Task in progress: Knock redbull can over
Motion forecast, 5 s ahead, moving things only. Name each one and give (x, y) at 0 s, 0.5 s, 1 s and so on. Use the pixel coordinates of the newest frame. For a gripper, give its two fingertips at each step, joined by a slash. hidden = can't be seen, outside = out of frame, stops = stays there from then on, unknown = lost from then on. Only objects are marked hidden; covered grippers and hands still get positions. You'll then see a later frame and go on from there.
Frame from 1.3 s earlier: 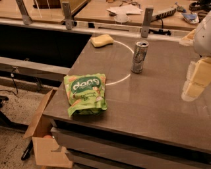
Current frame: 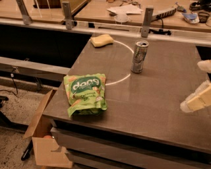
silver and blue Red Bull can: (139, 57) (139, 57) (139, 57) (139, 57) (139, 57) (139, 57) (139, 57) (137, 57) (140, 53) (143, 44) (143, 33)
robot gripper with yellow fingers: (182, 108)/(199, 64) (170, 99)/(195, 68) (161, 91)/(193, 65) (154, 83)/(190, 59) (148, 75)/(188, 53) (138, 72)/(176, 51) (128, 70)/(165, 50) (126, 59)/(146, 49) (130, 52)/(144, 44) (133, 44)/(148, 34) (133, 36)/(147, 24)

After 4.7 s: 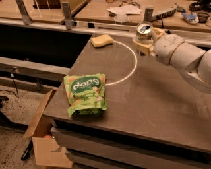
silver and blue Red Bull can: (144, 39) (143, 34) (141, 34) (140, 35) (142, 49) (145, 60) (142, 65) (140, 72) (139, 83) (145, 86) (145, 86)
robot gripper with yellow fingers: (133, 40)/(148, 29) (132, 36)/(146, 24) (131, 38)/(144, 24) (132, 44)/(138, 26) (140, 60)/(135, 43) (146, 71)/(135, 55) (144, 78)/(132, 62) (144, 83)/(127, 64) (151, 90)/(117, 62) (152, 83)/(116, 49) (153, 80)/(118, 39)

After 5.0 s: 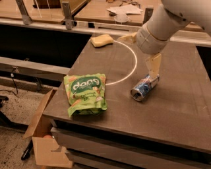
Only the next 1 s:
robot gripper with yellow fingers: (153, 80)/(118, 39) (153, 74)/(129, 25) (155, 62)/(152, 1)

